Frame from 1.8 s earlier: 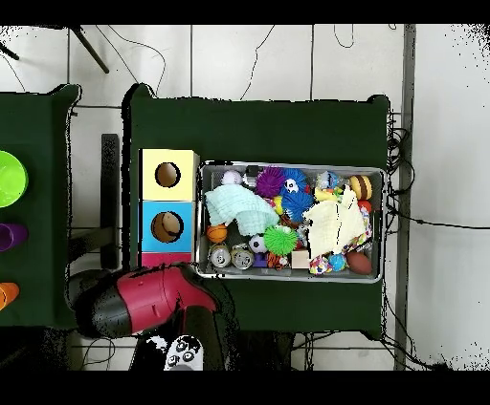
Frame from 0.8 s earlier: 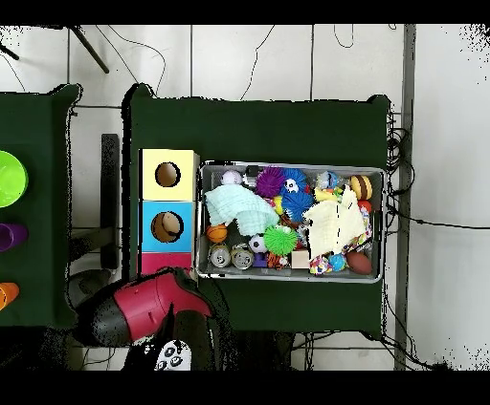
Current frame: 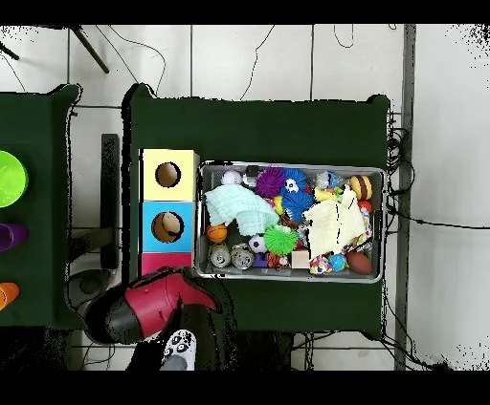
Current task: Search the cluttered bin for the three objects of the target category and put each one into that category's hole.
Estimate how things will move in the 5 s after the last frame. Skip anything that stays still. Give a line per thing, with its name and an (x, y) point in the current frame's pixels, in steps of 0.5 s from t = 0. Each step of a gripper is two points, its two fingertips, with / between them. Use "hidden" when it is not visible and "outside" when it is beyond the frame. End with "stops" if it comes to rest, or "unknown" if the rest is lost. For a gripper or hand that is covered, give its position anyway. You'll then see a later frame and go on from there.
gripper: (171, 276)/(184, 268) (171, 276)/(183, 269) (173, 273)/(186, 266) (180, 264)/(194, 257) (183, 264)/(198, 258) (187, 254)/(202, 248) (196, 239)/(211, 234) (201, 232)/(216, 227) (201, 229)/(215, 223) (203, 226)/(218, 220) (210, 224)/(225, 218)

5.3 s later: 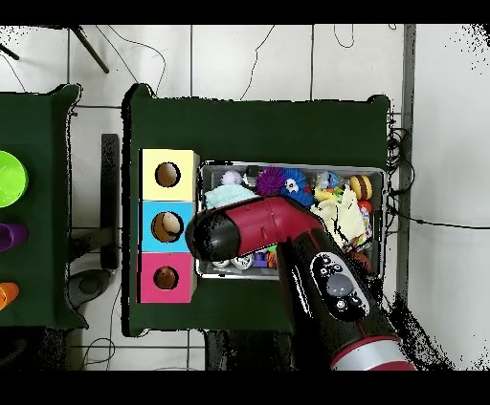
gripper: (214, 224)/(228, 218) (216, 224)/(231, 217) (219, 220)/(233, 213) (227, 214)/(241, 207) (237, 206)/(252, 199) (241, 208)/(256, 201) (241, 204)/(255, 196) (246, 201)/(260, 193) (258, 195)/(273, 187) (275, 191)/(290, 184) (306, 193)/(322, 186)

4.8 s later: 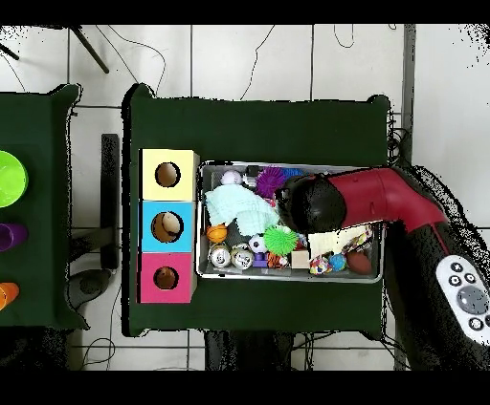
gripper: (294, 191)/(310, 184) (317, 201)/(334, 195) (319, 224)/(336, 218) (314, 244)/(330, 237) (307, 251)/(323, 244) (299, 248)/(314, 240) (294, 251)/(308, 242) (293, 254)/(307, 245) (290, 258)/(303, 249) (282, 262)/(294, 252) (277, 266)/(289, 257)

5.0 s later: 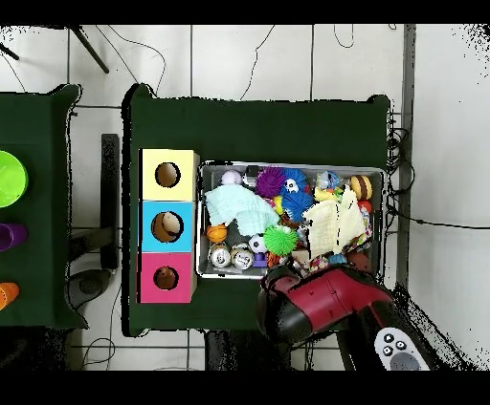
gripper: (277, 266)/(289, 256) (276, 272)/(287, 263) (274, 281)/(285, 272) (274, 289)/(285, 280) (272, 294)/(283, 285) (270, 297)/(281, 288) (270, 296)/(281, 287) (274, 287)/(286, 278) (272, 281)/(284, 273) (266, 279)/(278, 270) (261, 276)/(273, 268)

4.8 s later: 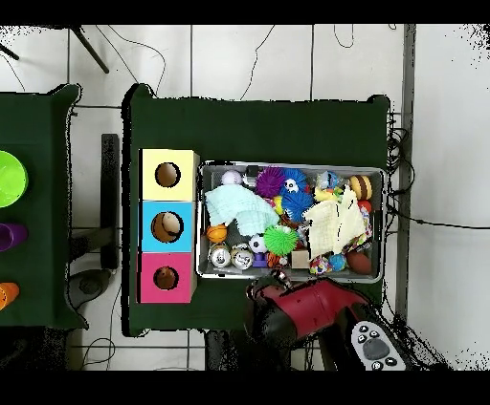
gripper: (263, 278)/(274, 269) (260, 276)/(272, 268) (257, 276)/(269, 268) (257, 276)/(269, 268) (257, 276)/(269, 268) (257, 275)/(269, 268) (254, 270)/(267, 262) (250, 267)/(263, 259) (251, 265)/(263, 258) (253, 265)/(266, 258) (256, 261)/(269, 255)

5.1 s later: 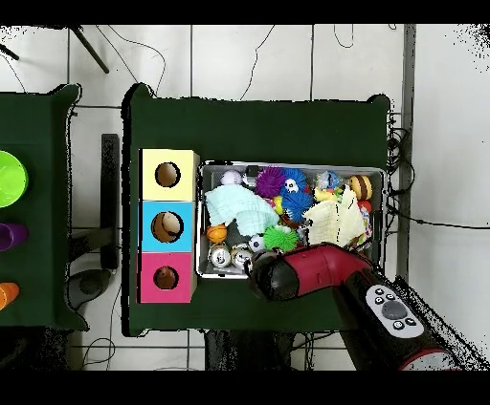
gripper: (256, 261)/(268, 254) (259, 262)/(272, 255) (272, 263)/(285, 257) (284, 267)/(298, 261) (291, 271)/(304, 266) (289, 275)/(303, 269) (289, 275)/(302, 270) (289, 275)/(303, 270) (288, 272)/(302, 267) (282, 268)/(295, 264) (283, 267)/(296, 263)

